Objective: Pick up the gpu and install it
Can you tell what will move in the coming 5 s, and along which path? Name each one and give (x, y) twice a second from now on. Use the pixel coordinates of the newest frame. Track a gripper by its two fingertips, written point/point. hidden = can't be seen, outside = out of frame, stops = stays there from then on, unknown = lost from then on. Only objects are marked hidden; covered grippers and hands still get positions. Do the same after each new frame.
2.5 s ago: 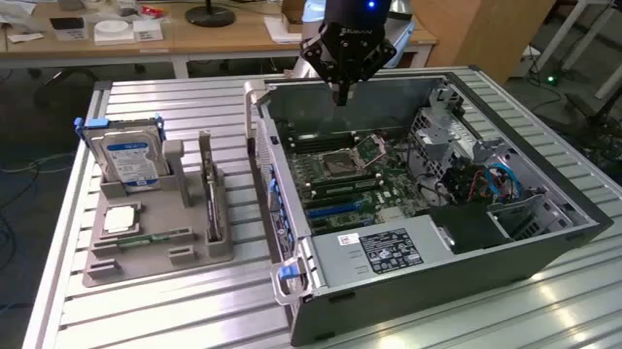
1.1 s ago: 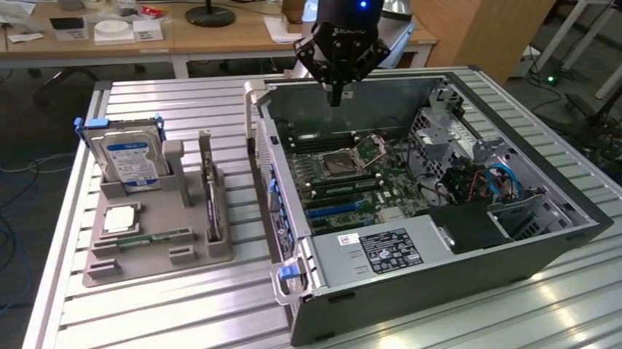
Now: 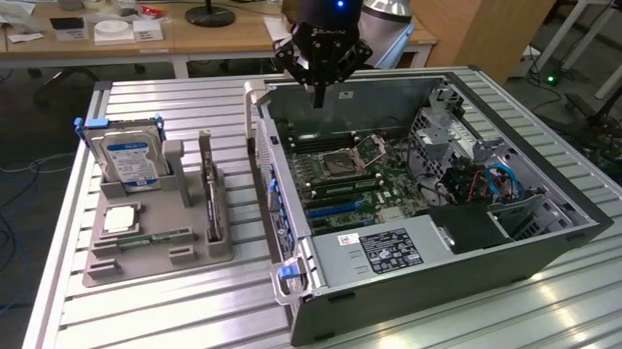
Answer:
gripper: (317, 105)/(316, 105) (311, 106)/(311, 106) (307, 106)/(307, 106) (303, 106)/(303, 106) (299, 107)/(298, 107) (295, 107)/(295, 107) (291, 107)/(291, 107) (287, 108)/(287, 108) (283, 108)/(283, 108) (280, 108)/(279, 109) (276, 109)/(275, 109)

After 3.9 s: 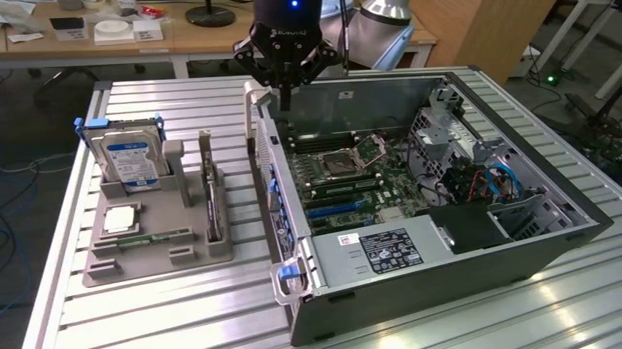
gripper: (284, 108)/(284, 108) (280, 108)/(280, 108) (277, 109)/(276, 109) (273, 109)/(272, 109) (268, 110)/(268, 110) (262, 110)/(262, 110) (257, 111)/(257, 111) (253, 111)/(252, 111) (246, 112)/(246, 112) (238, 112)/(237, 112) (228, 113)/(227, 113)

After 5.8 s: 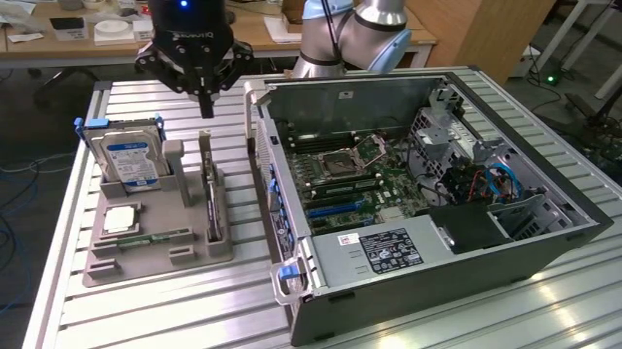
gripper: (210, 115)/(210, 115) (200, 116)/(200, 116) (195, 116)/(195, 116) (195, 116)/(195, 116) (195, 116)/(195, 116) (195, 116)/(194, 116) (203, 116)/(187, 117) (210, 115)/(178, 116) (215, 115)/(174, 117) (216, 118)/(172, 121) (215, 122)/(172, 126)

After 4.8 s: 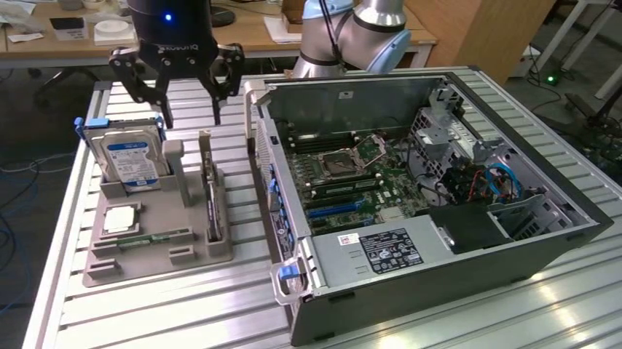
gripper: (215, 121)/(172, 124) (216, 125)/(173, 128) (216, 130)/(174, 134) (217, 135)/(175, 139) (217, 141)/(177, 144) (218, 146)/(178, 150) (219, 150)/(179, 154) (219, 155)/(180, 159) (220, 159)/(181, 163) (220, 162)/(182, 167) (221, 166)/(183, 171)

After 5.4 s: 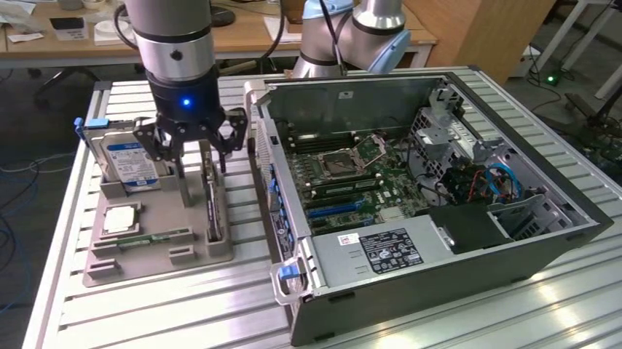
gripper: (221, 169)/(184, 174) (221, 172)/(184, 177) (222, 174)/(185, 179) (223, 176)/(186, 182) (223, 180)/(187, 186) (224, 183)/(188, 189) (224, 183)/(189, 189) (224, 187)/(189, 193) (225, 191)/(190, 195) (225, 195)/(191, 199) (226, 199)/(192, 204)

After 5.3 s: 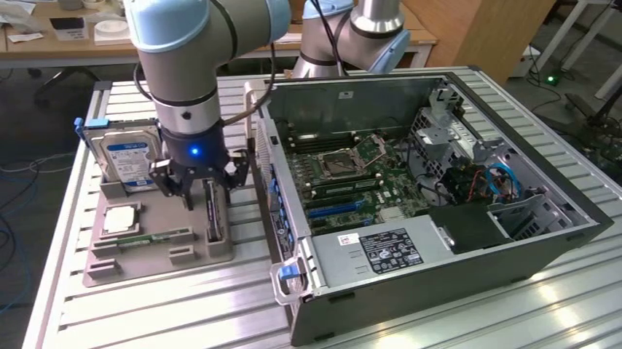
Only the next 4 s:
gripper: (226, 201)/(192, 206) (227, 204)/(193, 209) (224, 205)/(196, 209) (224, 206)/(199, 209) (224, 206)/(199, 209) (222, 206)/(202, 209) stops

